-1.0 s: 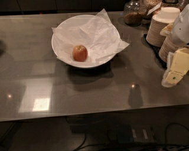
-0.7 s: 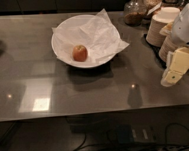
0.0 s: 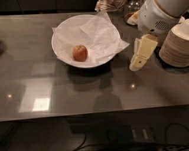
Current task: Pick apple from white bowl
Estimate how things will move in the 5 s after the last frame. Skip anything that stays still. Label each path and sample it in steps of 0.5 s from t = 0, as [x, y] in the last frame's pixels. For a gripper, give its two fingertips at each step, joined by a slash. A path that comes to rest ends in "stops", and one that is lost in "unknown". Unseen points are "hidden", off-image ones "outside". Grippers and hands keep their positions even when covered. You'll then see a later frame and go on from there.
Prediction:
robot gripper: [133, 69]/[128, 22] [116, 60]/[109, 15] [113, 58]/[106, 13] [108, 55]/[103, 11] [98, 51]/[96, 11] [91, 49]/[91, 13] [87, 50]/[87, 22] [84, 52]/[83, 29] [83, 57]/[82, 35] [82, 59]/[80, 40] [80, 62]/[78, 44]

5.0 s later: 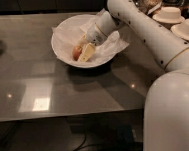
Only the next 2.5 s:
red apple: [80, 53] [80, 53] [80, 53] [81, 52] [83, 44] [84, 39]
robot gripper: [80, 62]/[78, 44] [78, 61]/[77, 46] [78, 62]/[77, 47] [79, 60]/[78, 45] [81, 54]/[79, 38] [83, 49]/[79, 33]

